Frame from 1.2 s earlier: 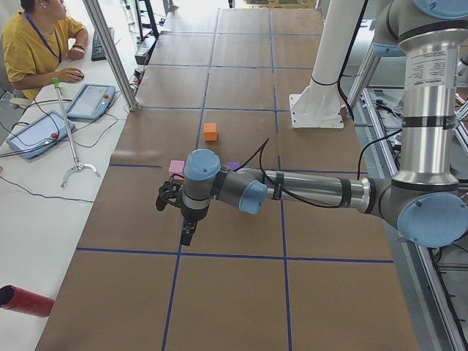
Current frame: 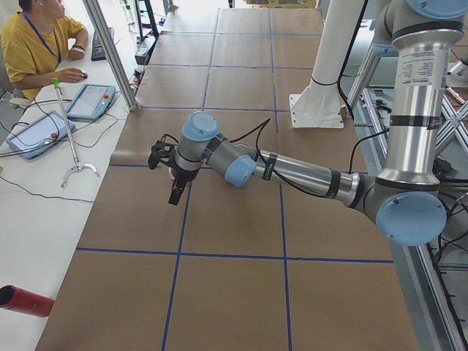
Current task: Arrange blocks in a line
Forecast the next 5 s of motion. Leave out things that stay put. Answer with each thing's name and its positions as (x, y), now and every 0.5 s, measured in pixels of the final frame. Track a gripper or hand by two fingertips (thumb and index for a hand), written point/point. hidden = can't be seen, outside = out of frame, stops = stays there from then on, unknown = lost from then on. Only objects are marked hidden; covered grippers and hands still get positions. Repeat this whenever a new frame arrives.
orange cube: hidden hidden (211, 132) (211, 132) (211, 132) (211, 132) (208, 134) (204, 137) (201, 147) (199, 162) (200, 167)
black robot gripper: (173, 204)/(175, 197) (185, 167)/(187, 161) (197, 140)/(197, 135) (205, 134)/(206, 129) (209, 134)/(209, 128) (210, 135)/(210, 129) (209, 139)/(208, 132) (206, 142)/(205, 135) (203, 152)/(202, 144) (199, 168)/(199, 160) (200, 172)/(200, 164)
human hand on the left: (78, 70)/(86, 74) (79, 70)/(87, 74) (79, 70)/(87, 74) (79, 70)/(86, 73) (75, 67)/(82, 70) (71, 62)/(77, 65) (69, 61)/(74, 64) stops

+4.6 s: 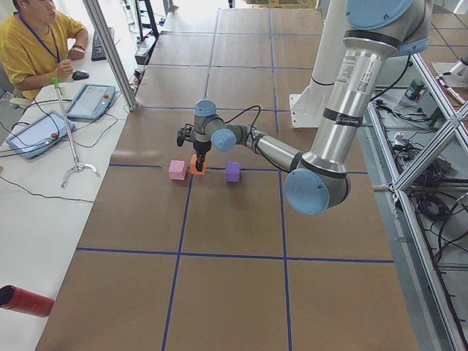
black robot gripper: (199, 170)/(199, 162) (200, 172)/(200, 164) (201, 174)/(202, 166) (202, 176)/(203, 168) (191, 195)/(193, 187) (180, 214)/(183, 206) (173, 233)/(177, 225) (189, 247)/(192, 239) (191, 250)/(194, 243) stops

